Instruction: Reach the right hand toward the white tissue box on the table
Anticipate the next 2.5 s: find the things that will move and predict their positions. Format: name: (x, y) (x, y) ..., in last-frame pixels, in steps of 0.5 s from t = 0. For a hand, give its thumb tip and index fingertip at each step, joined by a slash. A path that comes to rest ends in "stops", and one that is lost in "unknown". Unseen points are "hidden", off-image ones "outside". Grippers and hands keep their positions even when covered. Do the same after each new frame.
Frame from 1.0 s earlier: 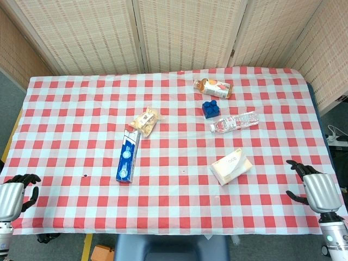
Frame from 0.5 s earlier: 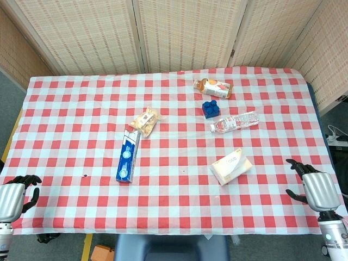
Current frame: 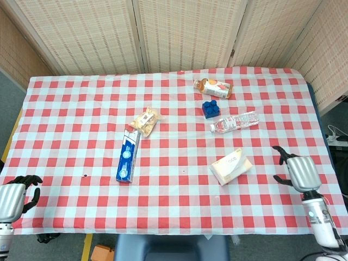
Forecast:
white tissue sheet: (234, 164) (234, 164) (235, 163) (237, 160) (270, 167) (280, 175)
right robot hand: (273, 176)/(272, 147) (247, 169)/(243, 141) (244, 158)/(243, 152) (251, 153)/(250, 148) (288, 163)/(287, 157) (301, 169)/(303, 154)

